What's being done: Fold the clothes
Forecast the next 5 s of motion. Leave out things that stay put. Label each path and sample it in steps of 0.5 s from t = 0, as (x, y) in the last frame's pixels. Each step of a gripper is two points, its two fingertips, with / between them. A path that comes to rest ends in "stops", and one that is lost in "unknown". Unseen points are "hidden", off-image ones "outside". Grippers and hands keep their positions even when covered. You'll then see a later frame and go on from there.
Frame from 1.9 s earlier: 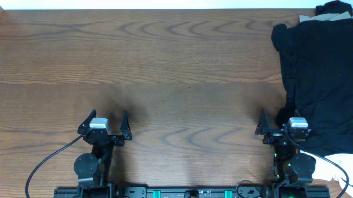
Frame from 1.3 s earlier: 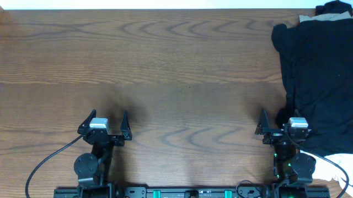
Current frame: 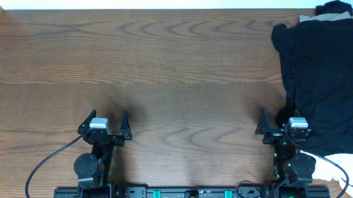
black t-shirt: (320, 85) (320, 85) (320, 85) (320, 85) (320, 85) (320, 85) (320, 80) (321, 73) (292, 70) (262, 71) (242, 75)
robot's left gripper: (97, 110)/(126, 111) (97, 110)/(126, 110) (99, 111)/(127, 111) (100, 105)/(127, 101) (100, 104)/(127, 100) (100, 104)/(127, 100) (100, 103)/(127, 98) (99, 98)/(126, 94) (98, 94)/(125, 91) (98, 94)/(125, 91) (108, 93)/(134, 90)
robot's right gripper: (263, 109)/(294, 110) (262, 109)/(292, 110) (273, 108)/(306, 113) (274, 107)/(306, 114) (301, 122)/(330, 140) (297, 126)/(319, 138) (302, 128)/(302, 128) (257, 66)/(257, 66) (195, 59)/(195, 59) (154, 52)/(155, 51) (197, 51)/(224, 44)

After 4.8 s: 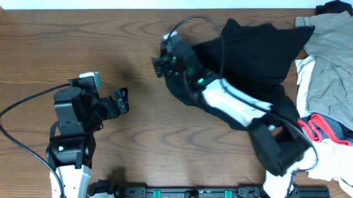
black t-shirt: (243, 74) (240, 76) (238, 77) (238, 77) (219, 72) (193, 66) (178, 62) (178, 62) (178, 62) (171, 62) (168, 68)
robot's left gripper: (100, 93)/(126, 89) (130, 86)/(154, 86) (159, 89)/(179, 86) (169, 84)/(184, 80) (166, 76)/(166, 76) (108, 33)/(120, 28) (135, 100)/(155, 89) (151, 112)/(170, 100) (159, 106)/(160, 106) (133, 92)/(134, 91) (128, 103)/(129, 102)
robot's right gripper: (156, 58)/(179, 48) (243, 63)/(275, 60) (253, 73)/(285, 73) (253, 74)/(282, 74) (255, 76)/(280, 76) (254, 77)/(279, 76) (253, 73)/(281, 73) (254, 74)/(282, 74) (255, 74)/(281, 73) (253, 68)/(277, 68) (236, 78)/(257, 78)

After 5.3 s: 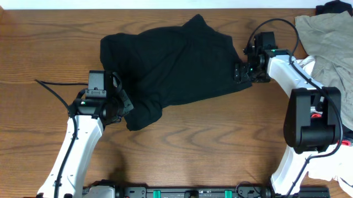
black t-shirt: (168, 68) (172, 75) (174, 84) (183, 97) (183, 97) (183, 97) (183, 97) (189, 95) (205, 89) (208, 86) (208, 86)
robot's left gripper: (128, 104)/(128, 104) (126, 106)/(127, 106) (106, 120)/(106, 119) (99, 122)/(107, 117) (102, 89)/(110, 85) (114, 67)/(122, 64) (120, 72)/(128, 69) (120, 74)/(129, 70) (120, 74)/(129, 70) (127, 70)/(139, 67) (143, 106)/(157, 105)
robot's right gripper: (234, 78)/(254, 78) (244, 83)/(244, 83) (275, 97)/(275, 97) (277, 108)/(285, 109) (255, 74)/(264, 74) (222, 53)/(242, 51) (216, 55)/(232, 53) (221, 59)/(221, 59) (266, 38)/(270, 38) (260, 58)/(273, 59) (258, 89)/(270, 90)

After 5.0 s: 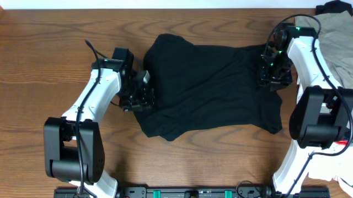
black t-shirt: (208, 86) (208, 86) (208, 86) (208, 86) (208, 86) (208, 86) (208, 86) (208, 86) (208, 86) (207, 81) (207, 77)
robot's left gripper: (143, 108)/(157, 107) (135, 117)/(152, 116) (142, 133)/(158, 128) (143, 135)/(159, 124) (156, 128)/(157, 127) (148, 118)/(148, 117) (148, 118)/(148, 117) (148, 119)/(148, 118) (148, 119)/(149, 118) (149, 103)/(150, 103) (145, 78)/(145, 78)
robot's right gripper: (258, 89)/(271, 90) (273, 81)/(288, 83) (269, 97)/(285, 99) (269, 96)/(285, 98) (273, 96)/(290, 98) (269, 114)/(285, 119) (258, 127)/(273, 132) (257, 127)/(272, 133) (264, 132)/(264, 132) (280, 94)/(280, 94) (291, 79)/(291, 79)

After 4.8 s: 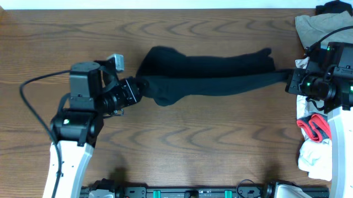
black t-shirt: (207, 75) (208, 80) (220, 80) (208, 63) (216, 9) (202, 68) (199, 82) (199, 82) (200, 76) stops
robot's left gripper: (146, 81)/(146, 81) (144, 76)/(145, 76) (114, 65)/(115, 65) (140, 14)/(140, 14) (149, 5)/(150, 5) (139, 92)/(139, 92) (138, 119)/(138, 118) (139, 117)/(140, 117) (136, 82)/(142, 80) (127, 91)/(144, 86) (134, 93)/(152, 87)
robot's right gripper: (291, 79)/(291, 79) (294, 77)/(294, 77) (331, 53)/(331, 53) (292, 34)/(292, 34) (296, 12)/(296, 12) (281, 92)/(281, 92) (285, 117)/(285, 117) (284, 116)/(284, 116) (271, 92)/(278, 93) (267, 103)/(274, 105) (266, 103)/(276, 105)

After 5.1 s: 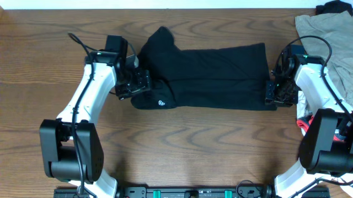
robot's left gripper: (136, 92)/(154, 87) (129, 85)/(149, 80) (151, 91)/(162, 90) (137, 93)/(149, 90) (147, 93)/(158, 91) (143, 92)/(154, 90) (139, 91)/(151, 88) (142, 95)/(153, 93) (149, 93)/(151, 92) (147, 88)/(148, 88) (145, 89)/(145, 89)
robot's right gripper: (265, 103)/(276, 105) (265, 103)/(276, 105) (265, 104)/(276, 106) (265, 104)/(276, 106) (265, 105)/(276, 107) (265, 105)/(276, 107) (265, 106)/(276, 108) (265, 106)/(276, 108) (265, 106)/(276, 108) (266, 105)/(276, 107) (270, 98)/(282, 101)

